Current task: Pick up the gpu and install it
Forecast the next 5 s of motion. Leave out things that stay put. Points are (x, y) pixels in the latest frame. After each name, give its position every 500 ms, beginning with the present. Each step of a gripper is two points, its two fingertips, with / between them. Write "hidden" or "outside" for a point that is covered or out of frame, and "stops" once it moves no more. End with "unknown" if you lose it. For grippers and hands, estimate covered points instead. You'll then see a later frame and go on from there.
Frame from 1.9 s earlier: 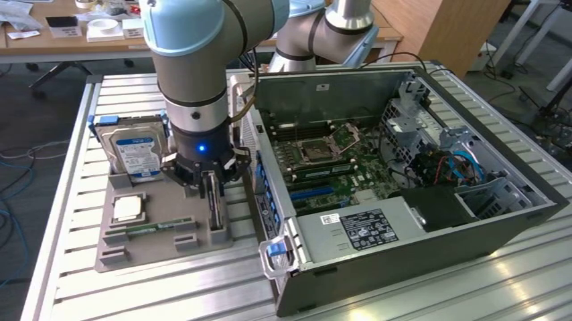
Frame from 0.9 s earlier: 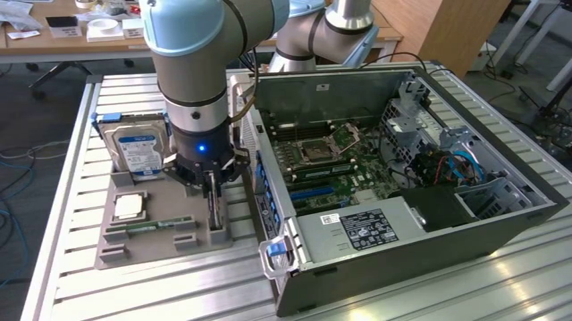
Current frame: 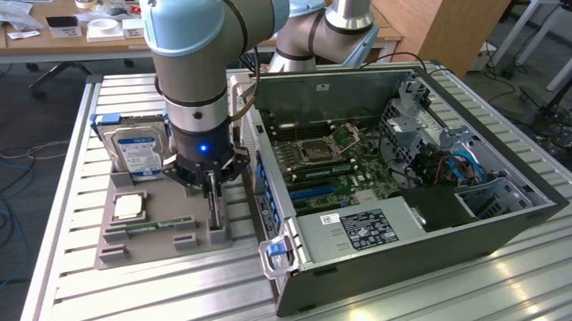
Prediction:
graphics card: (213, 188) (213, 187) (212, 184) (212, 180) (211, 175) (210, 168) (209, 160) (207, 152) (206, 141) (205, 131) (204, 123)
gripper: (218, 191)/(208, 193) (218, 191)/(208, 192) (218, 188)/(207, 189) (217, 184)/(207, 186) (217, 179)/(206, 181) (216, 173)/(205, 175) (215, 165)/(204, 167) (214, 156)/(203, 157) (213, 146)/(201, 148) (212, 137)/(200, 139) (211, 129)/(199, 130)

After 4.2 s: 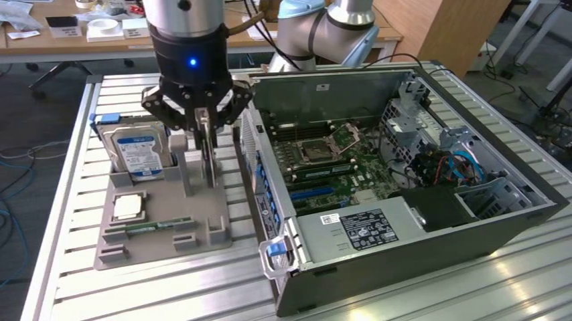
graphics card: (206, 136) (204, 128) (204, 121) (203, 116) (202, 110) (202, 106) (202, 105) (205, 104) (209, 104) (216, 102) (224, 101)
gripper: (213, 143)/(201, 144) (212, 134)/(199, 135) (211, 125)/(198, 127) (211, 118)/(197, 119) (210, 111)/(197, 113) (210, 111)/(196, 112) (210, 110)/(197, 111) (211, 109)/(198, 110) (217, 108)/(204, 109) (223, 105)/(210, 106) (231, 104)/(218, 105)

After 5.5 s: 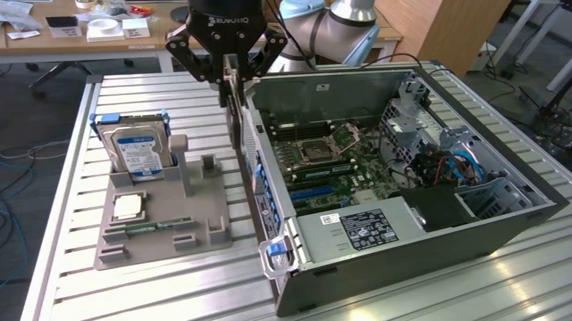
graphics card: (233, 101) (242, 100) (252, 99) (265, 98) (277, 98) (289, 97) (301, 97) (311, 96) (321, 96) (330, 95) (339, 95)
gripper: (238, 103)/(225, 104) (247, 102)/(235, 103) (257, 101)/(245, 102) (269, 99)/(257, 100) (280, 98)/(268, 99) (292, 97)/(280, 98) (304, 96)/(292, 97) (313, 95)/(302, 96) (322, 94)/(311, 95) (331, 93)/(321, 94) (339, 93)/(328, 93)

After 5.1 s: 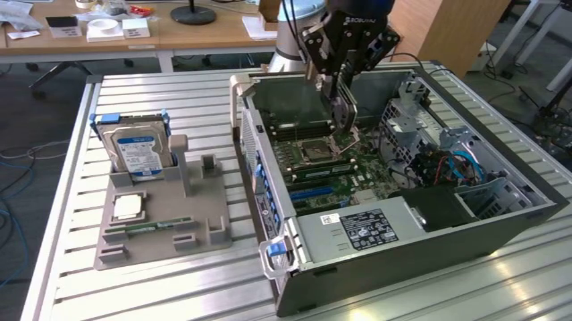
graphics card: (341, 95) (345, 95) (348, 95) (351, 95) (351, 95) (356, 94) (362, 94) (368, 93) (374, 92) (381, 91) (388, 91)
gripper: (341, 92)/(330, 93) (346, 92)/(335, 93) (350, 92)/(340, 92) (351, 91)/(341, 92) (352, 91)/(341, 92) (357, 91)/(346, 92) (364, 90)/(354, 91) (371, 90)/(361, 90) (379, 89)/(369, 90) (386, 88)/(376, 89) (393, 88)/(384, 88)

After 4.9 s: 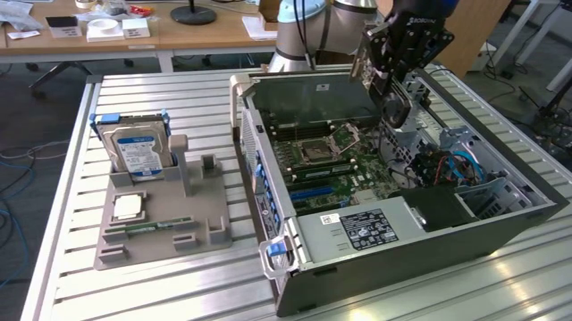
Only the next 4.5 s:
graphics card: (386, 91) (393, 90) (399, 90) (401, 90) stops
gripper: (392, 88)/(382, 88) (399, 87)/(390, 88) (406, 86)/(397, 87) stops

